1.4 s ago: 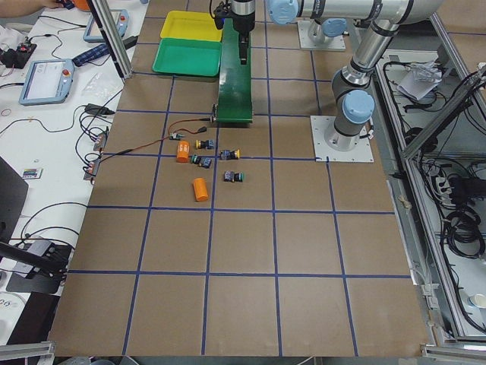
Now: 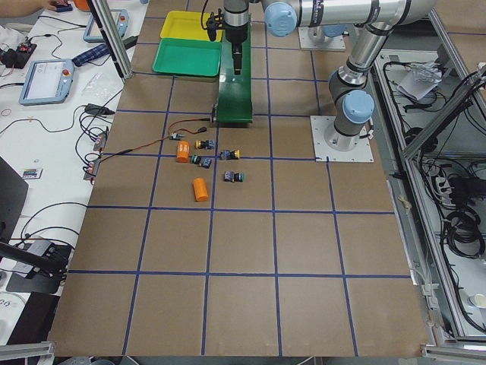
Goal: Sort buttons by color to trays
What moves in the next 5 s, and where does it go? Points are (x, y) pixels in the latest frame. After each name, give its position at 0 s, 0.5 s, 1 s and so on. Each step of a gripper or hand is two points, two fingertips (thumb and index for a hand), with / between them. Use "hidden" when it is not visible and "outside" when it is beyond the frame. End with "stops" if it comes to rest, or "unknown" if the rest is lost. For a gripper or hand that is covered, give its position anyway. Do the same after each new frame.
robot's left gripper: (237, 75)/(236, 59) (236, 88)/(233, 71) (236, 77)/(235, 61) (236, 66)/(239, 51) (235, 66)/(238, 51) (235, 66)/(238, 51) (235, 67)/(238, 52) (234, 73)/(238, 60) (233, 101)/(232, 86) (222, 131)/(219, 114) (217, 160)/(213, 143)

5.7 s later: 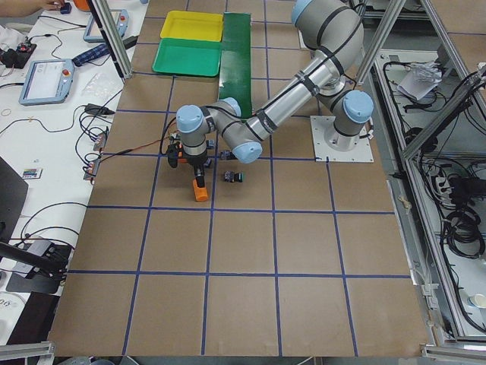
plain orange cylinder: (200, 189) (200, 189) (200, 189) (200, 189) (200, 189) (200, 189) (200, 189) (200, 189) (200, 189) (200, 189) (200, 148)
robot's left gripper: (203, 186)/(201, 168) (199, 192)/(197, 173) (199, 194)/(197, 175) (199, 194)/(197, 176) (200, 196)/(198, 178) (199, 197)/(197, 179) (199, 198)/(198, 180) (199, 197)/(198, 179) (200, 198)/(198, 180) (198, 195)/(198, 177) (195, 163)/(198, 146)

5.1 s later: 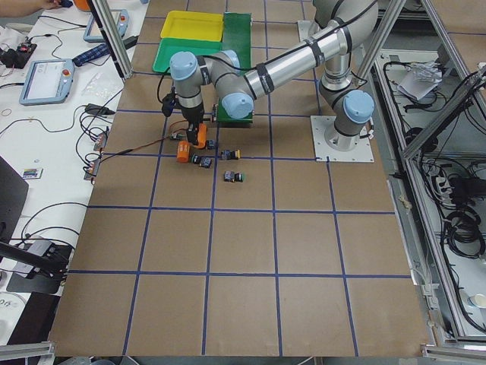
plain orange cylinder: (200, 136) (211, 123) (223, 111) (232, 101) (232, 101) (235, 102) (236, 102) (236, 100) (236, 98) hidden hidden
person's hand: (57, 3)/(65, 4) (41, 9)/(48, 10) (24, 16)/(31, 16) (11, 21)/(18, 21) (10, 21)/(17, 21) (10, 21)/(17, 21) (10, 21)/(17, 21) outside outside outside outside
robot's left gripper: (196, 147)/(200, 131) (213, 109)/(217, 94) (231, 112)/(233, 97) (229, 108)/(232, 94) (230, 108)/(233, 95) (232, 110)/(235, 97) (234, 110)/(237, 96) (226, 97)/(229, 82) (205, 107)/(207, 91) (181, 127)/(185, 111) (174, 145)/(179, 129)
robot's right gripper: outside outside outside outside outside (233, 10)/(232, 1) (236, 13)/(229, 5) (241, 12)/(229, 7) (245, 3)/(232, 1) (248, 6)/(233, 4) (245, 10)/(230, 8)

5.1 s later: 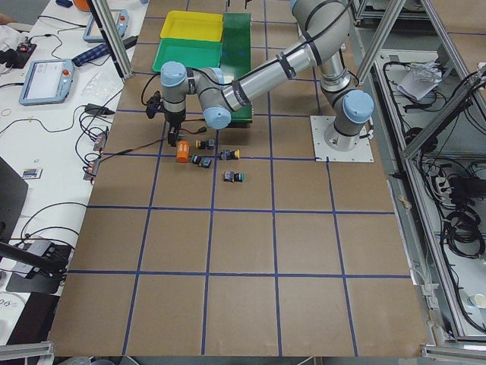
plain orange cylinder: hidden hidden (236, 86) (236, 83) (236, 80) (236, 78) hidden hidden hidden hidden (236, 65)
orange cylinder with white print: (183, 151) (183, 151) (183, 151) (183, 151) (183, 151) (184, 151) (190, 141) (198, 128) (206, 114) (219, 106) (233, 102)
robot's left gripper: (174, 147)/(178, 131) (175, 154)/(179, 137) (176, 155)/(180, 139) (177, 156)/(180, 140) (178, 158)/(182, 141) (179, 159)/(183, 142) (181, 160)/(184, 144) (184, 155)/(187, 140) (196, 128)/(200, 112) (225, 111)/(226, 96) (231, 110)/(233, 96)
robot's right gripper: (245, 11)/(229, 9) (245, 15)/(230, 14) (247, 21)/(231, 22) (247, 22)/(231, 23) (247, 22)/(231, 23) (246, 21)/(230, 21) (245, 21)/(229, 20) (238, 13)/(222, 12) (232, 14)/(216, 11) (221, 17)/(205, 15) (235, 16)/(219, 19)

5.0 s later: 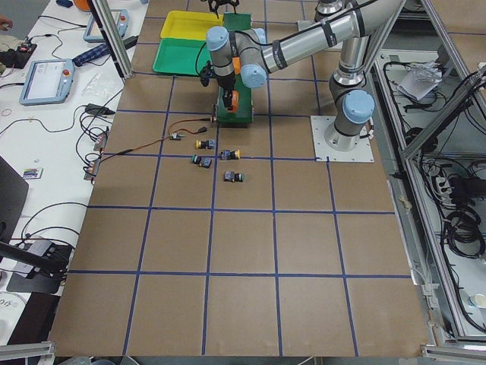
plain orange cylinder: (236, 65) (236, 62) (236, 59) hidden hidden (236, 50) (236, 49) (236, 46) (236, 44) (236, 41) (237, 39)
orange cylinder with white print: (233, 102) (232, 101) (231, 100) (230, 98) (230, 95) hidden hidden (232, 85) (232, 82) (232, 80) hidden
yellow push button: (205, 144) (205, 144) (205, 144) (205, 144) (205, 144) (205, 144) (205, 144) (205, 144) (204, 140) (204, 134) (206, 110)
person's hand: (7, 30)/(12, 25) outside outside outside (13, 29)/(20, 25) (24, 29)/(30, 25) (23, 30)/(30, 24) (17, 30)/(26, 24) stops
robot's left gripper: (231, 110)/(233, 96) (230, 110)/(233, 96) (230, 103)/(232, 88) (219, 98)/(221, 82) (209, 126)/(211, 109) (202, 140)/(204, 124) (204, 146)/(206, 130) (205, 150)/(207, 134) (207, 153)/(207, 144) (205, 140)/(205, 132) (212, 114)/(213, 107)
robot's right gripper: (235, 16)/(219, 20) (230, 11)/(214, 13) (232, 12)/(216, 14) (232, 17)/(216, 19) (234, 25)/(218, 27) (249, 19)/(233, 19) (257, 12)/(240, 12) (244, 10)/(227, 11) (240, 17)/(224, 19) (246, 19)/(229, 21) (248, 20)/(232, 22)

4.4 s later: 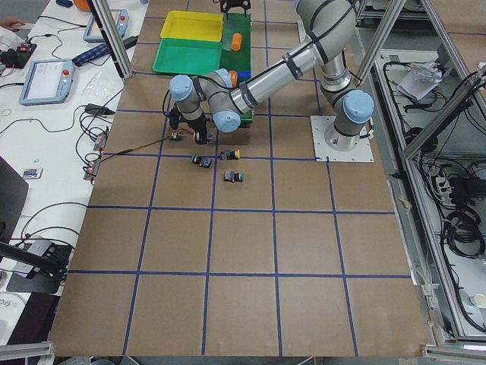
plain orange cylinder: (236, 42) (237, 39) (237, 37) (236, 34) (236, 32) hidden hidden hidden hidden (237, 22) (237, 20)
yellow push button: (204, 137) (206, 113) (215, 108) (224, 106) (233, 104) (234, 103) (234, 103) (234, 100) (234, 97) (234, 94) (234, 91)
robot's left gripper: (205, 143)/(206, 135) (210, 116)/(210, 109) (229, 108)/(229, 100) (230, 109)/(231, 102) (234, 112)/(235, 105) (234, 114)/(236, 102) (230, 109)/(232, 94) (228, 115)/(230, 100) (226, 128)/(227, 112) (224, 138)/(226, 122) (220, 153)/(222, 136)

